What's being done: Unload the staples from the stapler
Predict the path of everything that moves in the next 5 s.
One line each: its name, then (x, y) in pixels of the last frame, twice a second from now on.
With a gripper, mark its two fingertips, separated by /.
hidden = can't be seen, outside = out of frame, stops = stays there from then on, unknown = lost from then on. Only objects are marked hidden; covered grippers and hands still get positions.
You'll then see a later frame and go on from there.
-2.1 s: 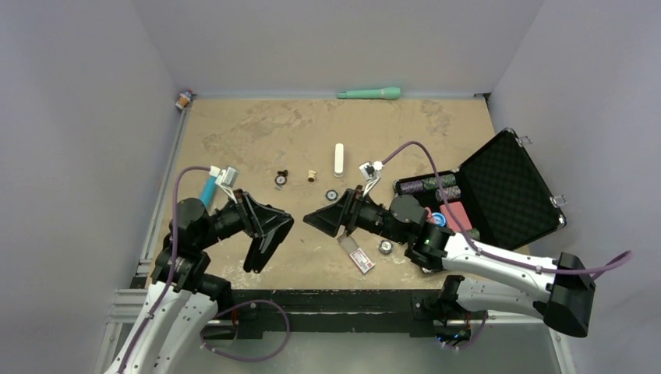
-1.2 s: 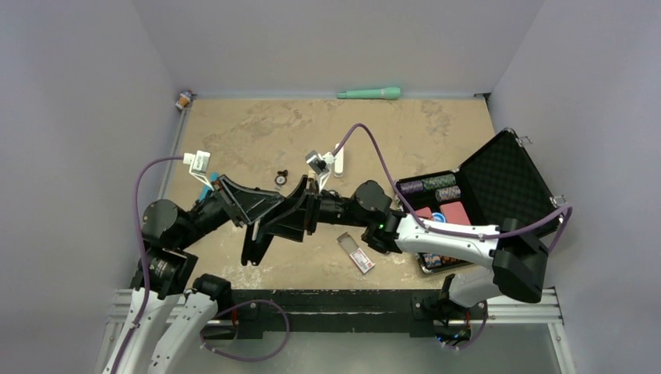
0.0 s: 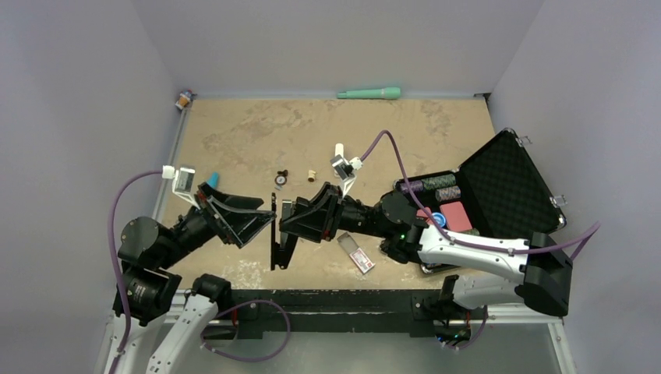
black stapler: (282, 233) (281, 233) (279, 233) (277, 234) (276, 235) (276, 236) (277, 233) (278, 225) (276, 221) (276, 204) (273, 200)
robot's left gripper: (263, 199)/(274, 210) (274, 205)/(279, 222) (277, 203)/(282, 218) (278, 205)/(282, 216) (278, 208)/(281, 214) (275, 211)/(280, 216) (275, 211)/(281, 215) (277, 204)/(286, 207) (273, 204)/(283, 204) (273, 186)/(284, 187) (269, 186)/(280, 187)
robot's right gripper: (280, 224)/(280, 220) (279, 225)/(280, 220) (276, 224)/(276, 220) (274, 225)/(274, 221) (272, 228)/(273, 220) (277, 223)/(284, 213) (296, 213)/(309, 210) (303, 206)/(306, 206) (293, 196)/(293, 196) (289, 179)/(289, 179) (282, 182)/(282, 182)

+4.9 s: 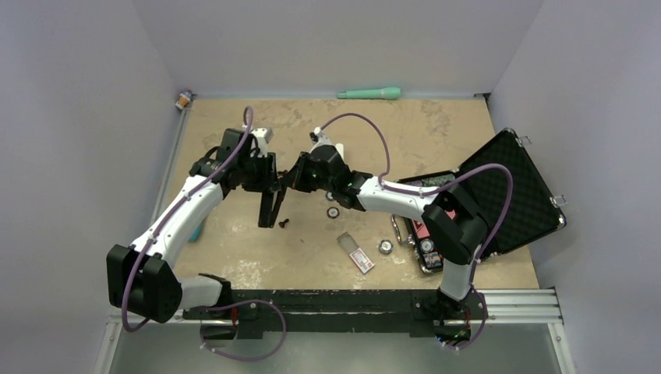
black stapler: (273, 200) (272, 200) (270, 203) (258, 196) (261, 202) (271, 216) (272, 219) (271, 214) (268, 188) stops
robot's left gripper: (269, 186)/(280, 187) (268, 186)/(279, 187) (264, 187)/(275, 187) (247, 183)/(259, 183) (256, 190)/(268, 189) (267, 200)/(277, 201) (265, 204)/(276, 204) (263, 197)/(274, 197) (258, 163)/(270, 163) stops
robot's right gripper: (282, 181)/(282, 181) (282, 183)/(282, 183) (281, 200)/(281, 200) (260, 252)/(260, 252) (274, 229)/(275, 228) (282, 187)/(284, 187) (278, 193)/(278, 193) (282, 205)/(282, 205) (307, 228)/(307, 228) (306, 220)/(307, 220) (303, 228)/(304, 228)

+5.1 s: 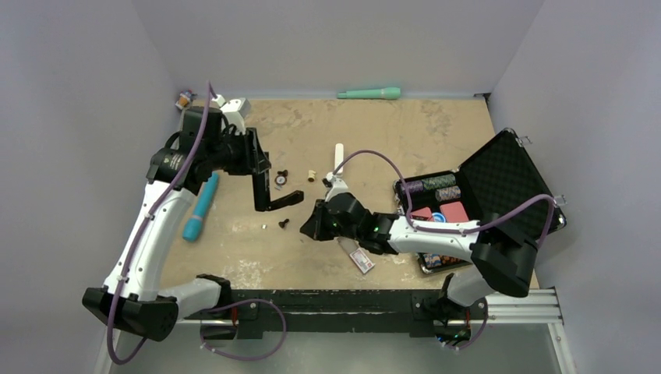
black stapler: (268, 186) (272, 200) (270, 203) (275, 205) (286, 205) (300, 203) (301, 202) (297, 200) (302, 204) (326, 197) (345, 179)
robot's left gripper: (258, 164)/(270, 164) (260, 178)/(271, 178) (263, 188)/(274, 188) (269, 190)/(279, 190) (282, 189)/(289, 189) (295, 185)/(298, 185) (296, 184)/(298, 184) (294, 185)/(296, 186) (277, 191)/(290, 193) (235, 206)/(264, 207) (229, 211)/(258, 214)
robot's right gripper: (301, 230)/(302, 230) (294, 232)/(294, 232) (288, 219)/(288, 219) (293, 220)/(305, 218) (303, 226)/(317, 219) (311, 233)/(319, 221) (295, 231)/(305, 218) (284, 232)/(289, 223) (290, 233)/(294, 228) (315, 220)/(322, 218) (346, 186)/(356, 186)

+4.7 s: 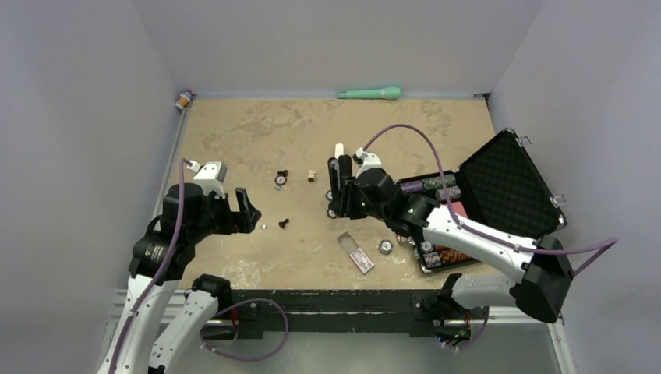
black stapler: (341, 185) (348, 173) (354, 162) stops
robot's left gripper: (231, 211)/(260, 213) (229, 211)/(258, 214) (228, 210)/(257, 213) (229, 210)/(257, 213) (229, 210)/(257, 213) (229, 210)/(257, 213) (229, 210)/(257, 213) (230, 210)/(258, 213) (231, 211)/(258, 213) (233, 212)/(260, 214) (245, 210)/(267, 209)
robot's right gripper: (332, 204)/(341, 203) (352, 178)/(361, 177) (356, 178)/(365, 177) (357, 179)/(365, 178) (354, 174)/(362, 173) (351, 174)/(365, 171) (354, 170)/(370, 167) (351, 181)/(369, 178) (337, 224)/(353, 221) (302, 244)/(315, 240) (301, 257)/(314, 254)

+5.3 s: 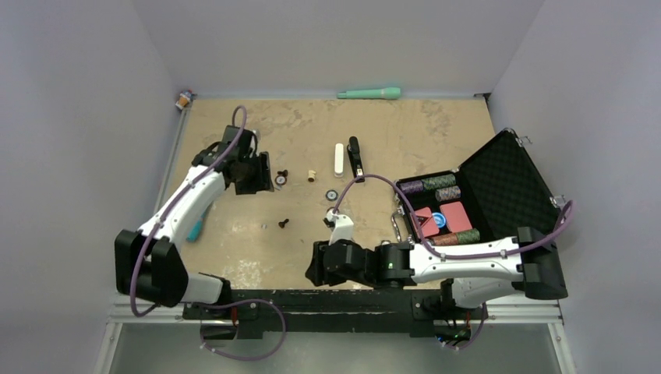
silver staple strip: (278, 188) (278, 188) (278, 188) (278, 188) (278, 188) (276, 190) (274, 189) (284, 189) (300, 190) (316, 198) (332, 208)
robot's left gripper: (257, 191)/(273, 189) (264, 188)/(274, 185) (270, 189)/(277, 185) (272, 188)/(276, 186) (274, 187)/(274, 187) (273, 189)/(273, 189) (271, 190)/(271, 190) (272, 184)/(272, 184) (296, 181)/(296, 181) (315, 191)/(315, 191) (334, 204)/(334, 204)
robot's right gripper: (307, 273)/(320, 270) (307, 291)/(320, 287) (310, 290)/(323, 286) (315, 289)/(328, 285) (316, 290)/(329, 286) (316, 293)/(328, 289) (317, 291)/(330, 287) (329, 269)/(356, 265) (353, 257)/(376, 260) (353, 258)/(377, 261) (357, 240)/(379, 246)

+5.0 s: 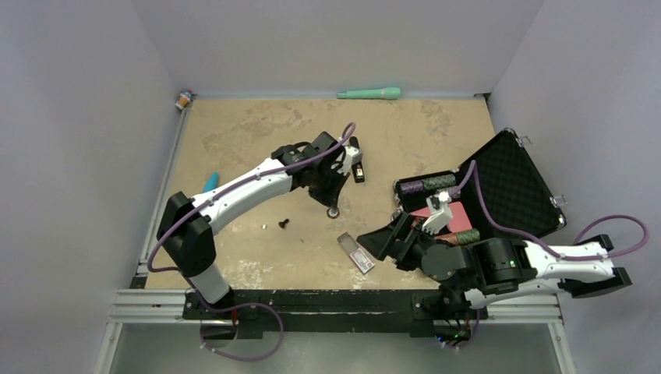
silver staple strip: (334, 209) (337, 219) (341, 230) (344, 240) stops
robot's left gripper: (336, 205)/(336, 205) (345, 223)/(345, 223) (346, 238)/(346, 238) (345, 239)/(345, 239) (345, 239)/(346, 240) (344, 237)/(347, 239) (336, 215)/(343, 220) (284, 214)/(296, 217) (258, 216)/(269, 215) (250, 224)/(264, 220) (260, 228)/(272, 224)
robot's right gripper: (357, 238)/(379, 244) (362, 231)/(383, 238) (362, 230)/(382, 237) (361, 230)/(380, 237) (360, 229)/(380, 236) (359, 230)/(379, 236) (355, 233)/(376, 238) (350, 240)/(371, 243) (347, 248)/(366, 250) (343, 256)/(363, 256) (342, 258)/(362, 258)

